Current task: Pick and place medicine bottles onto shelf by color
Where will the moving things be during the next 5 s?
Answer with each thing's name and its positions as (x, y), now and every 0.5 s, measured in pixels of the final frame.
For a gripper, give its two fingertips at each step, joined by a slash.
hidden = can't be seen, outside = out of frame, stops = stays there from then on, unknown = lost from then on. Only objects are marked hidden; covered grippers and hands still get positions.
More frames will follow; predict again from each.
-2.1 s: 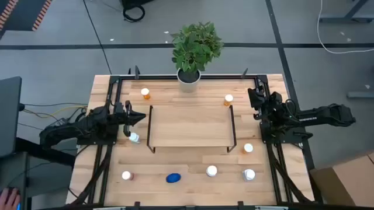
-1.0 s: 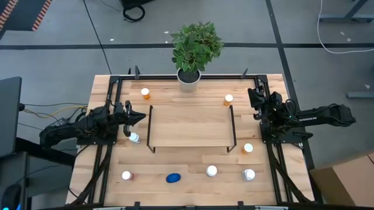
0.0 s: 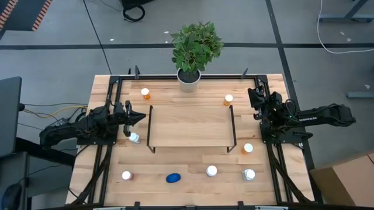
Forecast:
robot's left gripper: (146, 115)/(146, 116) (141, 107)/(141, 108) (129, 91)/(129, 92) (132, 77)/(132, 78) (125, 72)/(125, 73) (132, 96)/(134, 101) (126, 110)/(129, 122) (130, 129)/(128, 142) (132, 130)/(130, 143) (137, 130)/(135, 144) (135, 130)/(134, 144)
robot's right gripper: (248, 89)/(248, 88) (248, 89)/(248, 88) (237, 79)/(237, 78) (223, 60)/(224, 59) (206, 58)/(206, 57) (193, 79)/(194, 78) (209, 111)/(214, 102) (225, 104)/(230, 95) (232, 96)/(238, 90) stops

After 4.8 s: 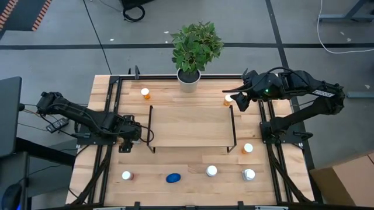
white medicine bottle: (135, 138) (135, 138) (135, 138) (135, 138) (135, 140) (135, 143) (136, 146) (136, 146) (136, 145) hidden hidden
robot's left gripper: (135, 130)/(133, 144) (134, 131)/(134, 144) (132, 133)/(134, 145) (133, 132)/(135, 144) (134, 136)/(135, 142) (130, 132)/(132, 139) (130, 133)/(131, 140) (133, 139)/(134, 152) (136, 138)/(138, 151) (135, 138)/(137, 151) (135, 141)/(136, 151)

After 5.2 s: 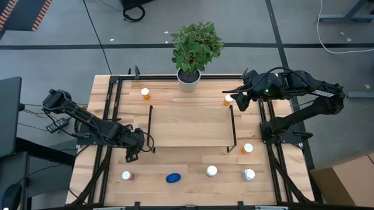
white medicine bottle: hidden hidden hidden (150, 110) (158, 107) (162, 108) (164, 109) (164, 109) (164, 111) stops
robot's left gripper: (136, 143)/(137, 150) (134, 147)/(135, 153) (127, 130)/(129, 138) (140, 112)/(141, 120) (156, 102)/(157, 110) (159, 105)/(160, 112) (161, 105)/(163, 113) (161, 106)/(163, 113) (159, 109)/(162, 116) stops

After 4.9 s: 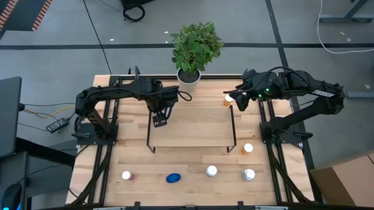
robot's left gripper: (159, 108)/(161, 118) (161, 100)/(165, 112) (163, 117)/(164, 131) (150, 76)/(157, 85) (143, 80)/(151, 85) (141, 84)/(151, 91) (142, 88)/(152, 95) (140, 86)/(149, 92) (139, 89)/(148, 95) (141, 89)/(150, 95) (142, 89)/(151, 95)

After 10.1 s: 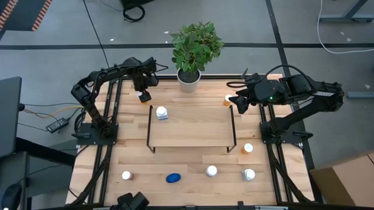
orange pill bottle with white cap: (142, 97) (143, 97) (147, 97) (149, 97) (150, 99) hidden hidden hidden hidden hidden hidden
robot's left gripper: (142, 92)/(145, 100) (139, 94)/(141, 102) (142, 92)/(145, 100) (142, 91)/(146, 99) (145, 90)/(149, 98) (146, 94)/(151, 102) (146, 94)/(151, 102) (147, 95)/(150, 101) (146, 94)/(150, 100) (148, 82)/(152, 88) (151, 80)/(154, 87)

